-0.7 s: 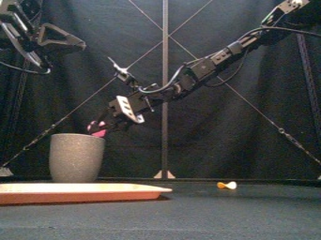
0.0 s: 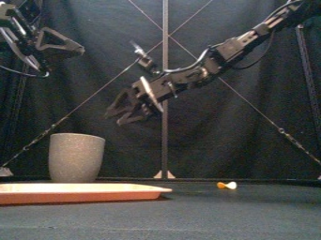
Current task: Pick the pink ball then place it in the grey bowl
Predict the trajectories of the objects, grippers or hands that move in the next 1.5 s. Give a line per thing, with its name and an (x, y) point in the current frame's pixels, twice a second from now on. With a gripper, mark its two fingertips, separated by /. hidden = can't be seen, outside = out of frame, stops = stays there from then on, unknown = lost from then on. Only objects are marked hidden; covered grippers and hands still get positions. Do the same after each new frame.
left gripper: (84, 50)/(82, 53) (82, 57)/(80, 59) (81, 60)/(79, 62) (79, 63)/(77, 65)
right gripper: (105, 118)/(118, 123) (184, 67)/(185, 85) (227, 65)/(222, 84) (235, 73)/(229, 92)

